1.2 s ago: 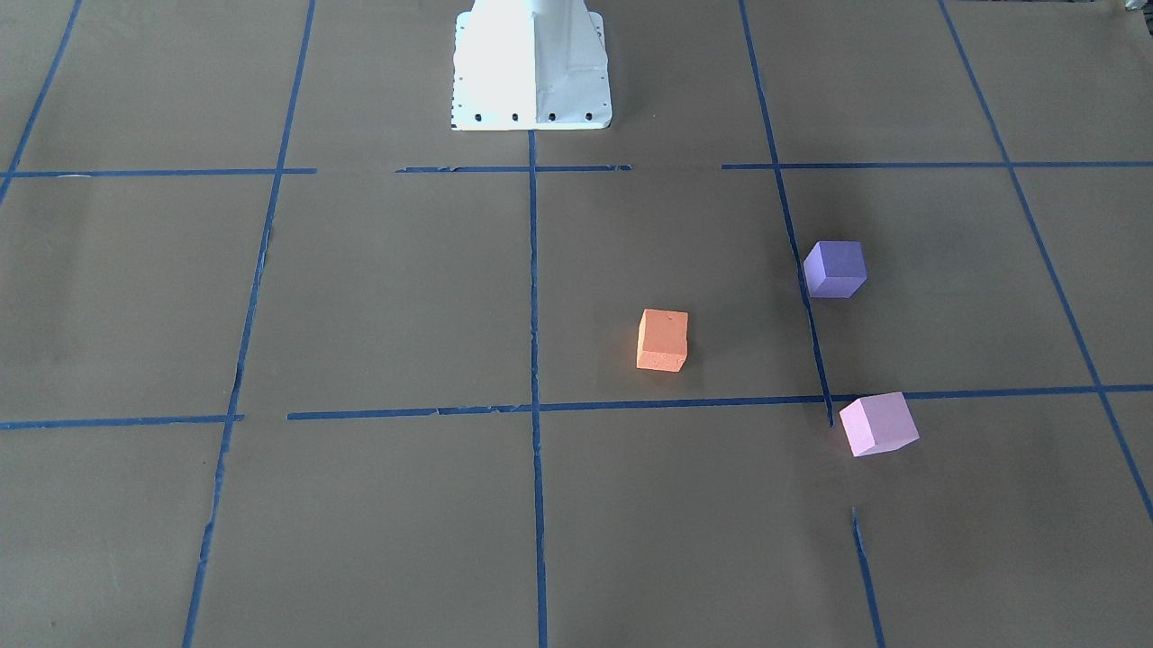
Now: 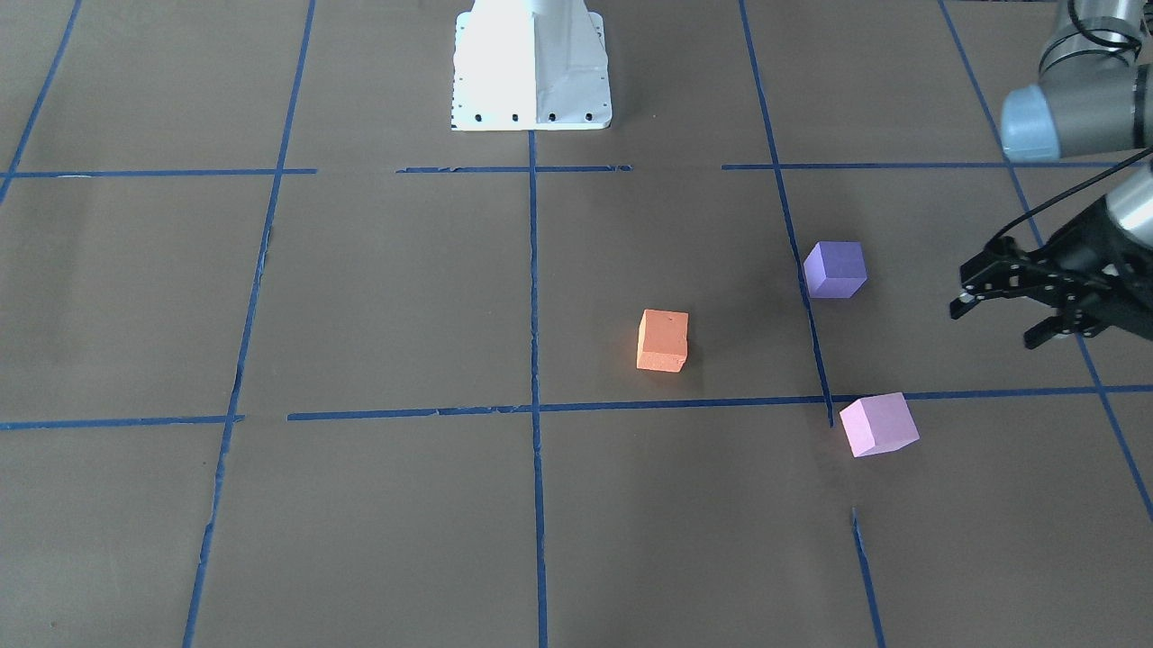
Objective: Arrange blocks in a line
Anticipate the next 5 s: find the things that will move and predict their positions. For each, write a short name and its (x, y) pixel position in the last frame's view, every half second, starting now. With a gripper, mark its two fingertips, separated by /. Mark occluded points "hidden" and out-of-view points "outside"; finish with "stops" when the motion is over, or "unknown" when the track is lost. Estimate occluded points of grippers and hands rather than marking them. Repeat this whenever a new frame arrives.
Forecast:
orange cube: (663, 340) (663, 340) (663, 340) (661, 343) (689, 348) (750, 354) (809, 353) (854, 353) stops
robot's left gripper: (1021, 344)/(949, 315) (763, 340)/(696, 325) (702, 346)/(638, 340) (681, 346)/(620, 343) (670, 348)/(633, 346) (769, 354)/(730, 350) (853, 351)/(816, 347) (861, 355)/(823, 353) (892, 352)/(830, 348) (1028, 345)/(955, 334) outside/(1150, 304)

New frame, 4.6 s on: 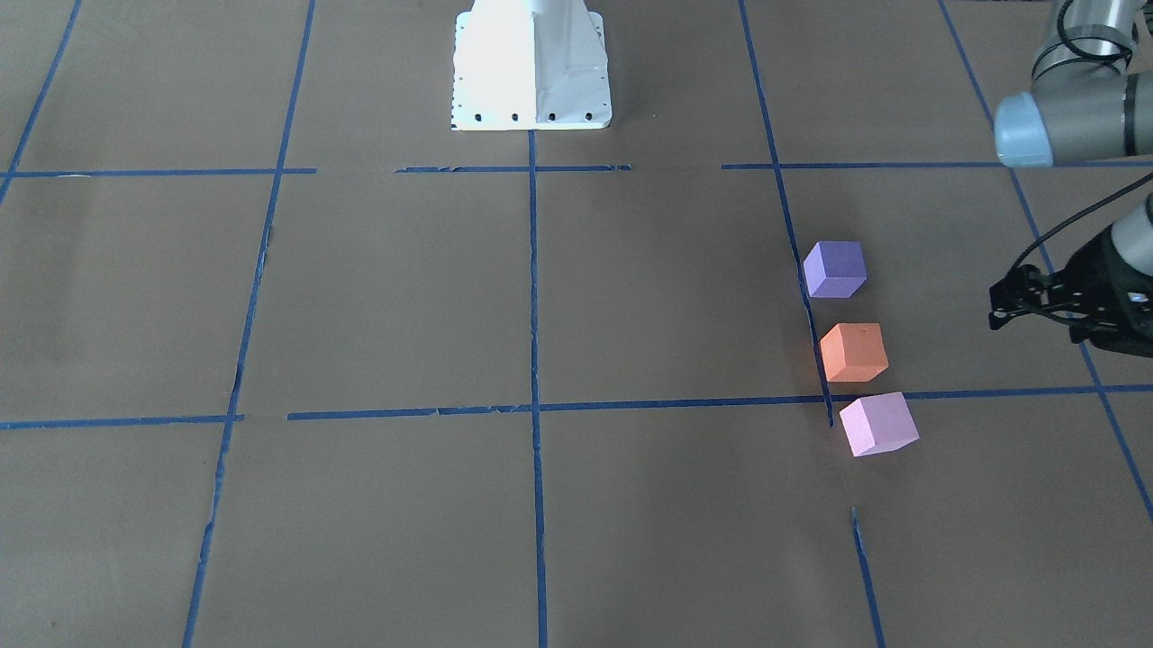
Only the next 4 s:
robot's left gripper: (1067, 341)/(991, 327) outside outside outside stops

